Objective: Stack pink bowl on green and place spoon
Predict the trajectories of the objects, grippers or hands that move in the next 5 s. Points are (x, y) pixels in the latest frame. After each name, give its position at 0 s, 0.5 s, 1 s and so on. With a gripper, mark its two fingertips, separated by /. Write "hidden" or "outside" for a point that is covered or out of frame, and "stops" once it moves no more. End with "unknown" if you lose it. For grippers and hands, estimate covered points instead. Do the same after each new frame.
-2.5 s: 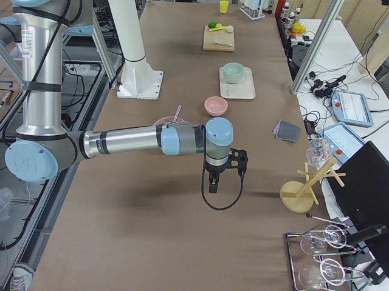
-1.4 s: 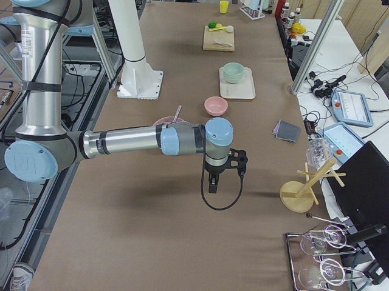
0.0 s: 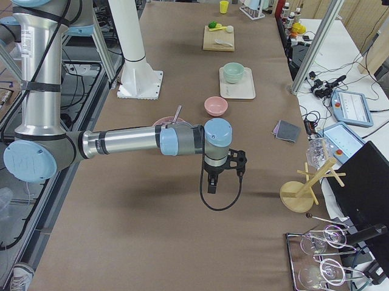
small pink bowl: (216, 106) (216, 106) (216, 106) (216, 106) (216, 106) (216, 106) (216, 106) (216, 106) (216, 106) (217, 105) (225, 96)
robot's left gripper: outside outside outside outside (234, 3)/(231, 8) (237, 14)/(233, 19) (238, 17)/(234, 21) stops
robot's right gripper: (214, 169)/(212, 189) (214, 169)/(212, 189) (214, 169)/(212, 189) (216, 166)/(215, 187) (225, 153)/(226, 173) (227, 128)/(234, 145) (226, 109)/(232, 124) (218, 103)/(223, 116) (215, 109)/(218, 121) (219, 111)/(219, 113) (223, 107)/(223, 108)

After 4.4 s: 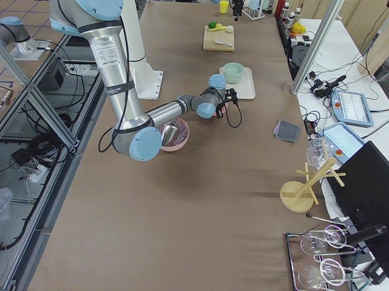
small pink bowl: (216, 106) (224, 97) (233, 88) (238, 82) (244, 76) (244, 75) (244, 75) (244, 74) (244, 72) (242, 67) (241, 62)
white spoon: (223, 43) (223, 43) (223, 43) (223, 43) (223, 43) (223, 43) (223, 43) (224, 41) (227, 39) (233, 35) (240, 31)
robot's left gripper: (239, 17)/(235, 22) (239, 17)/(235, 22) (237, 23)/(233, 27) (232, 31)/(227, 36) (229, 36)/(225, 41) (227, 40)/(223, 44) (225, 43)/(223, 46) (224, 45)/(224, 46) (227, 40)/(227, 41) (237, 33)/(237, 33) (241, 31)/(242, 31)
robot's right gripper: (218, 111)/(219, 113) (222, 109)/(222, 109) (230, 96)/(230, 96) (237, 89)/(237, 90) (240, 85)/(240, 86) (241, 84)/(241, 85) (241, 84)/(241, 85) (241, 84)/(241, 85) (242, 81)/(242, 81) (245, 72)/(245, 73) (241, 68)/(241, 68)

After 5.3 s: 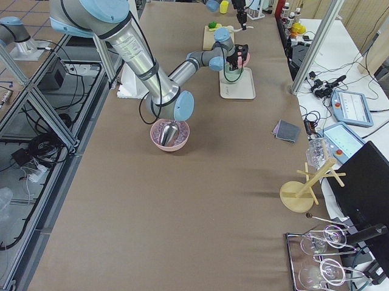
small pink bowl: (240, 59) (236, 61) (234, 66) stops
white spoon: (243, 29) (243, 29) (244, 29) hidden hidden hidden hidden hidden (239, 65) stops
robot's left gripper: (243, 30)/(243, 30) (243, 30)/(244, 30) (243, 30)/(244, 30) (245, 35)/(246, 35) (243, 54)/(243, 54) (237, 63)/(238, 63) (238, 58)/(242, 59) (241, 39)/(242, 43) (240, 15)/(239, 20) (236, 4)/(235, 10) outside/(229, 5)
robot's right gripper: (237, 68)/(237, 68) (232, 70)/(232, 70) (232, 67)/(231, 73) (238, 63)/(235, 75) (244, 66)/(242, 80) (248, 70)/(246, 84) (251, 74)/(250, 88) (249, 95)/(251, 110) (241, 144)/(248, 162) (230, 180)/(234, 201) (228, 183)/(231, 204)

